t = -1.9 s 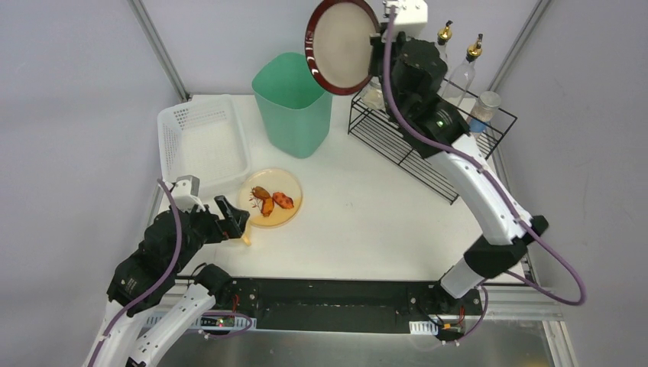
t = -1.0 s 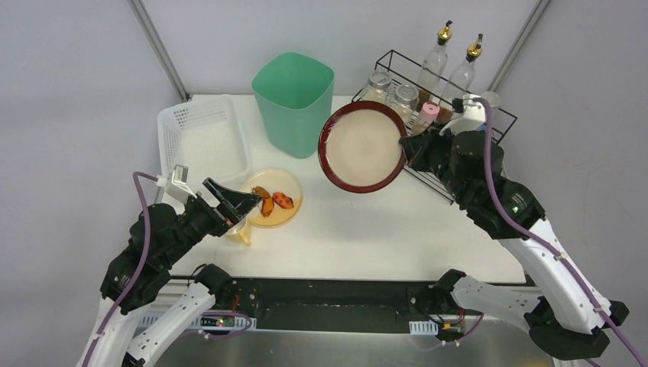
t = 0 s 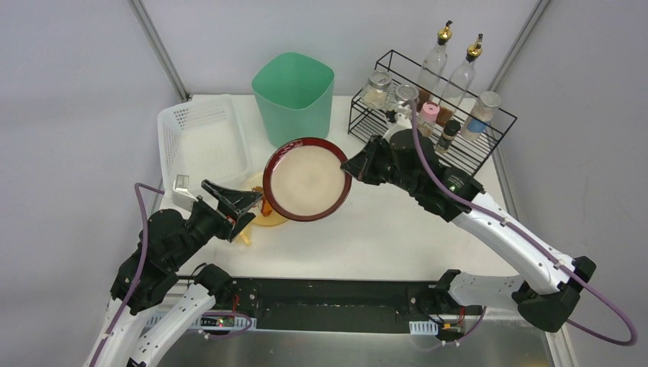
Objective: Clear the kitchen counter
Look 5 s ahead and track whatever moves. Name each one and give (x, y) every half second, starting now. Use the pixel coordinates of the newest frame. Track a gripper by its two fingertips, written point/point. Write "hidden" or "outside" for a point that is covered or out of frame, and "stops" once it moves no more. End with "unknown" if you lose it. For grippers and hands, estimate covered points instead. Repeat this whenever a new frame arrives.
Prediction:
red-rimmed plate: (307, 179) (289, 191) (279, 193) (277, 194) (277, 200) (273, 196) (259, 172) (231, 142) (207, 129) (200, 136) (203, 135)
robot's left gripper: (253, 212)/(261, 193) (255, 212)/(262, 194) (257, 208)/(261, 199) (258, 199)/(259, 196) (258, 206)/(259, 203) (250, 202)/(253, 199) (240, 175)/(243, 172) (213, 151)/(215, 147) (195, 139)/(195, 135) (189, 146)/(190, 142) (192, 144)/(192, 140)
robot's right gripper: (344, 164)/(345, 164) (324, 171)/(324, 171) (311, 175)/(311, 175) (313, 171)/(313, 171) (307, 174)/(323, 175) (336, 185)/(355, 187) (345, 205)/(362, 207) (351, 213)/(367, 214) (347, 224)/(364, 223) (342, 231)/(360, 230) (339, 234)/(358, 233)

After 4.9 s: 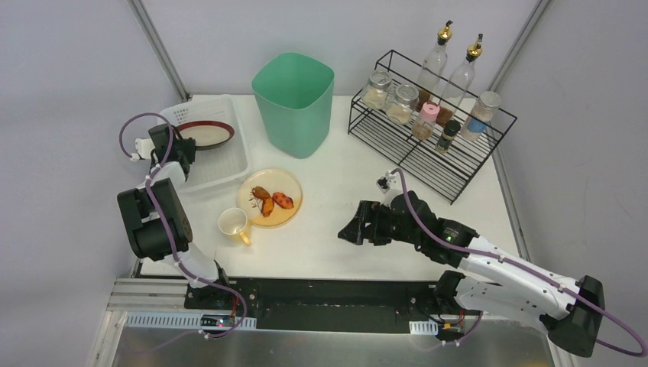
cream and yellow plate: (270, 198) (270, 198) (270, 198) (270, 198) (270, 198) (270, 198) (270, 198) (270, 198) (270, 198) (275, 200) (300, 221)
brown chicken wing: (260, 193) (260, 193) (260, 193) (260, 193) (260, 193) (260, 193) (260, 193) (260, 193) (261, 193) (265, 196) (291, 216)
orange chicken wing: (267, 207) (267, 207) (267, 207) (267, 207) (267, 207) (267, 207) (267, 207) (267, 207) (267, 207) (272, 210) (298, 231)
red chicken wing: (283, 200) (283, 200) (283, 200) (283, 200) (283, 200) (283, 200) (283, 200) (283, 200) (284, 200) (288, 203) (315, 224)
robot's left gripper: (192, 144)/(192, 140) (197, 143)/(197, 139) (205, 155)/(205, 138) (207, 167)/(211, 141) (208, 164)/(216, 138) (211, 183)/(226, 158) (231, 199)/(251, 181) (234, 206)/(257, 193) (235, 206)/(258, 193) (235, 206)/(259, 193) (240, 206)/(262, 193)
robot's right gripper: (339, 234)/(358, 233) (338, 237)/(358, 236) (338, 236)/(359, 235) (340, 239)/(362, 238) (341, 220)/(366, 225) (321, 211)/(338, 216) (301, 212)/(315, 217) (297, 204)/(305, 208) (299, 205)/(301, 206) (305, 209)/(305, 209) (333, 230)/(333, 230)

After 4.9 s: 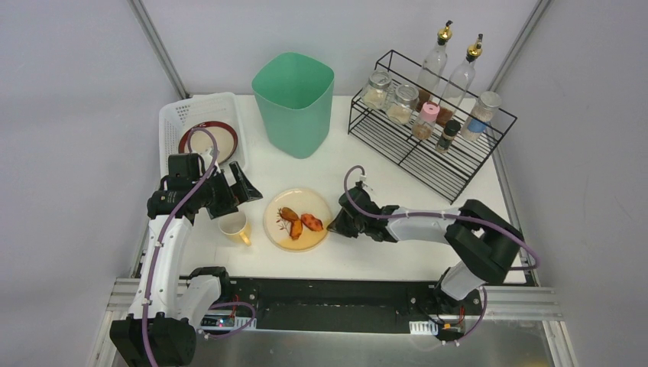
cream and yellow plate: (298, 219) (322, 236) (343, 242) (345, 240) (344, 237) (343, 236) (342, 235) (341, 234) (340, 233) stops
brown chicken wing: (289, 214) (313, 230) (333, 236) (335, 235) (334, 232) (333, 231) (332, 229) (331, 228) (330, 228) (329, 225) (327, 223)
orange chicken wing: (296, 229) (320, 246) (340, 252) (342, 251) (340, 247) (339, 246) (338, 244) (336, 243) (335, 242) (333, 241) (330, 239)
red chicken wing: (312, 222) (337, 238) (357, 245) (359, 243) (357, 239) (357, 238) (355, 237) (354, 236) (353, 237) stops
robot's left gripper: (239, 206)/(261, 194) (247, 207)/(267, 192) (264, 215)/(284, 203) (281, 236)/(304, 226) (288, 253)/(307, 237) (294, 256)/(308, 236) (301, 256)/(316, 237) (308, 252)/(320, 234) (310, 246)/(318, 232) (313, 243)/(319, 231) (314, 241)/(319, 232)
robot's right gripper: (329, 227)/(329, 227) (360, 245)/(360, 245) (376, 252)/(376, 252) (378, 247)/(378, 247) (377, 244)/(377, 244) (377, 244)/(377, 244) (374, 243)/(374, 243) (372, 242)/(372, 242) (371, 245)/(371, 245) (368, 247)/(368, 247) (363, 247)/(363, 247)

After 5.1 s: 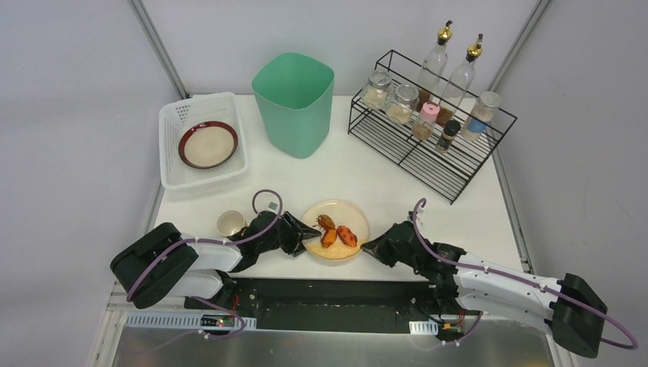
cream and yellow plate: (335, 230) (335, 229) (335, 229) (335, 229) (336, 227) (337, 225) (333, 222) (331, 223) (330, 219) (329, 215) (329, 200)
brown chicken wing: (326, 222) (327, 221) (328, 220) (329, 219) (330, 218) (330, 215) (327, 213) (325, 212) (325, 209) (324, 205) (323, 190)
orange chicken wing: (329, 238) (329, 236) (329, 236) (330, 235) (331, 233) (332, 232) (330, 229) (327, 230) (327, 226) (326, 222) (326, 207)
red chicken wing: (347, 236) (347, 235) (348, 235) (349, 235) (349, 233) (350, 232) (350, 227) (357, 223) (357, 219) (357, 215) (358, 199)
robot's left gripper: (315, 240)/(319, 232) (317, 238)/(319, 233) (317, 236)/(319, 232) (317, 232)/(318, 229) (317, 230)/(318, 228) (319, 228)/(320, 226) (316, 226)/(317, 225) (314, 226)/(315, 224) (314, 223)/(315, 221) (313, 219)/(314, 217) (313, 205)/(314, 203)
robot's right gripper: (362, 247)/(362, 247) (362, 247)/(362, 247) (363, 248)/(363, 248) (359, 250)/(363, 254) (364, 253)/(369, 258) stops

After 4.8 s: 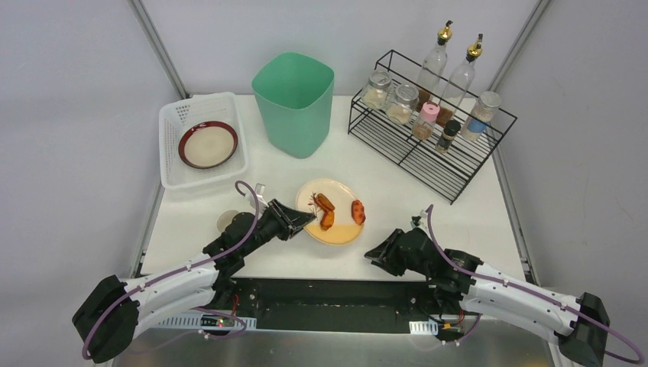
cream and yellow plate: (330, 212) (327, 170) (313, 107) (291, 64) (281, 61) (276, 68) (270, 74) (274, 71) (274, 68) (267, 66) (260, 64)
brown chicken wing: (325, 202) (318, 160) (303, 97) (281, 56) (272, 53) (270, 60) (285, 74) (299, 78) hidden hidden hidden
orange chicken wing: (327, 219) (324, 178) (310, 114) (290, 71) (280, 67) (275, 75) (285, 87) (295, 88) hidden hidden hidden
red chicken wing: (358, 212) (356, 166) (344, 100) (322, 55) (310, 56) (303, 70) (297, 91) hidden hidden hidden hidden
robot's left gripper: (313, 215)/(314, 214) (309, 178)/(309, 177) (297, 120)/(296, 117) (271, 71)/(271, 68) (260, 60)/(260, 58) (262, 75)/(262, 73) (257, 72)/(259, 70) (257, 70)/(260, 68) (268, 66)/(271, 66) (267, 68)/(271, 68) (251, 57)/(255, 56)

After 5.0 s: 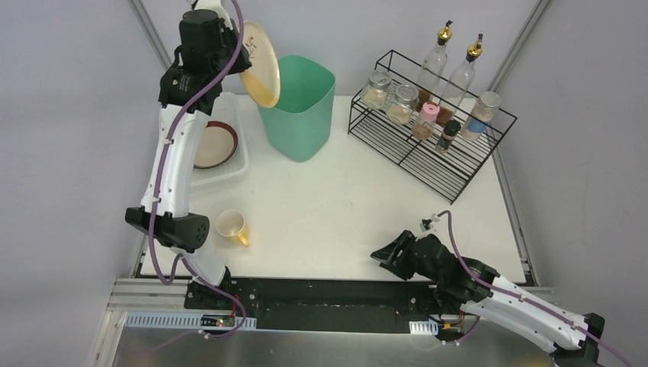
cream and yellow plate: (259, 64) (218, 73) (199, 153) (206, 174) (207, 171) (202, 151) (201, 144) (200, 138) (202, 134) stops
robot's left gripper: (242, 51)/(246, 50) (189, 65)/(192, 63) (171, 147)/(174, 144) (190, 183)/(192, 180) (187, 174)/(188, 171) (185, 155)/(184, 152) (186, 148)/(185, 146) (182, 136)/(181, 133) (182, 136)/(181, 125) (182, 138)/(181, 114) (187, 152)/(190, 126)

